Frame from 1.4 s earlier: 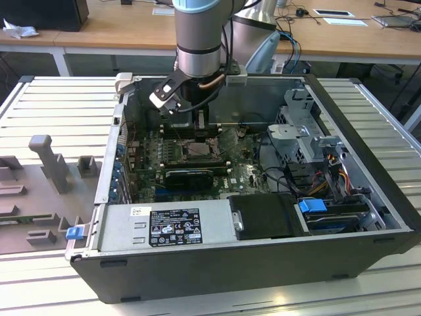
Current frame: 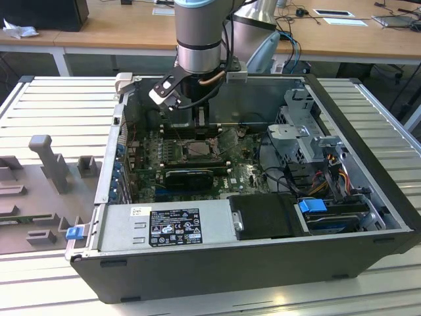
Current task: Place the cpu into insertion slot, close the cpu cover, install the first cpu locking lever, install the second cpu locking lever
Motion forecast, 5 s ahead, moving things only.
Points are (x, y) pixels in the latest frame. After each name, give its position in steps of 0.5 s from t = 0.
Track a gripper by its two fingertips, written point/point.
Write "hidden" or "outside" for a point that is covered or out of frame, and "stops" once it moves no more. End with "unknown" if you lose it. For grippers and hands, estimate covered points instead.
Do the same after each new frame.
gripper: (201, 141)/(201, 140) (201, 139)/(201, 139) (201, 138)/(201, 137) (201, 135)/(201, 135) (201, 133)/(201, 133) (202, 130)/(202, 130) (203, 130)/(203, 130) (204, 129)/(204, 129) (205, 128)/(205, 128) (209, 128)/(209, 128) (224, 128)/(224, 128)

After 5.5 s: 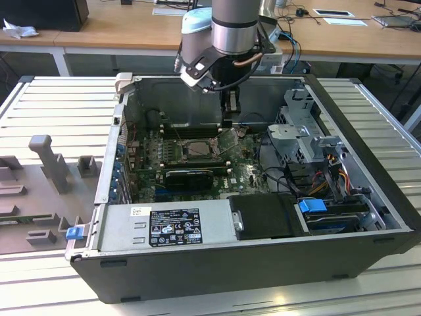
gripper: (227, 128)/(227, 128) (227, 128)/(227, 128) (228, 128)/(228, 128) (229, 128)/(229, 128) (230, 128)/(230, 128) (231, 128)/(231, 128) (233, 128)/(232, 128) stops

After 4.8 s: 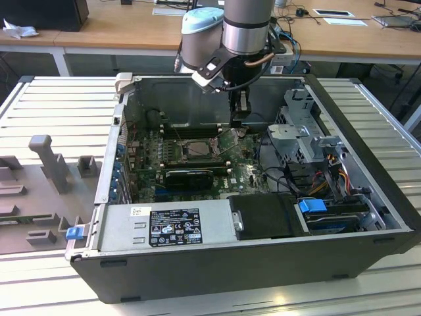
gripper: (235, 128)/(235, 128) (237, 128)/(236, 128) (238, 128)/(237, 128) (238, 128)/(238, 128) (240, 130)/(240, 129) (244, 132)/(244, 132) (246, 136)/(246, 136) (242, 137)/(242, 137) (239, 137)/(239, 137) (237, 137)/(236, 137) (233, 136)/(233, 136)

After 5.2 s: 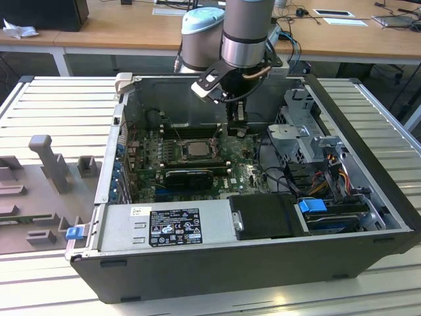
metal CPU socket cover: (218, 139) (217, 139) (215, 139) (214, 138) (213, 138) (207, 143) (199, 149) stops
gripper: (232, 136)/(232, 136) (229, 136)/(229, 136) (227, 136)/(227, 136) (226, 136)/(226, 136) (222, 136)/(222, 136) (221, 136)/(221, 136) stops

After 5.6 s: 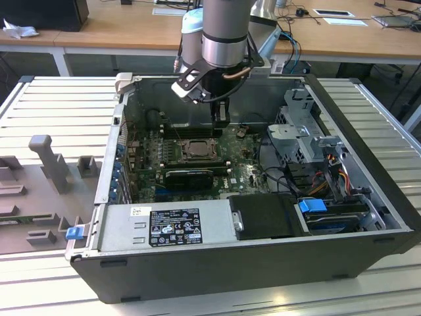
gripper: (217, 136)/(217, 136) (216, 136)/(216, 136) (216, 136)/(216, 136) (214, 136)/(214, 136) (213, 136)/(213, 136) (212, 136)/(212, 136) (210, 136)/(210, 136) (206, 136)/(206, 136) (204, 136)/(204, 136) stops

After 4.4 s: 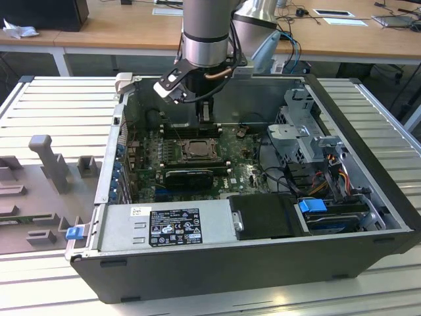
gripper: (203, 136)/(203, 136) (202, 136)/(202, 136) (202, 136)/(202, 136) (202, 135)/(202, 135) (203, 130)/(203, 130) (203, 125)/(203, 125) stops

